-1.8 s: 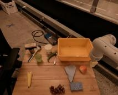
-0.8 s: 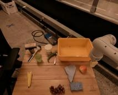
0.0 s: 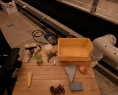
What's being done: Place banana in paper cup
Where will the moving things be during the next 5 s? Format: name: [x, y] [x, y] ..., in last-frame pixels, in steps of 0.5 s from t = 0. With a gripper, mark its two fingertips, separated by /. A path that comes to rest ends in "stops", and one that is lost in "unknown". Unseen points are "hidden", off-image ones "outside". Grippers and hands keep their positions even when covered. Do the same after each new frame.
robot's right gripper: [92, 68]/[89, 57] [92, 67]/[89, 56] [83, 66]/[78, 54] [75, 67]/[68, 57] [74, 65]/[66, 56] [62, 66]/[52, 59] [49, 70]/[38, 64] [49, 70]/[38, 64] [43, 72]/[32, 68] [37, 75]/[26, 72] [36, 75]/[25, 72]

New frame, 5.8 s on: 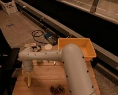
yellow banana: [29, 79] [28, 78] [27, 77] [34, 68] [40, 58] [42, 53] [46, 48] [50, 43] [51, 42] [51, 43] [50, 43]
robot's right gripper: [34, 78]/[23, 76] [31, 80]/[25, 79] [27, 77]/[26, 77] [33, 68]/[33, 68] [43, 55]/[42, 54] [44, 53]/[43, 53] [47, 48]/[46, 47] [52, 43]/[51, 42] [51, 42]/[51, 42] [52, 42]/[51, 42] [51, 43]/[51, 43]

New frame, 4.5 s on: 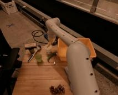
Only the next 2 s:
yellow banana: [51, 43] [50, 43] [49, 46] [48, 47] [48, 47]
robot's right gripper: [52, 42]/[51, 42] [51, 43]/[51, 43] [50, 44]/[50, 44] [49, 46]/[48, 45] [52, 48]/[46, 44]

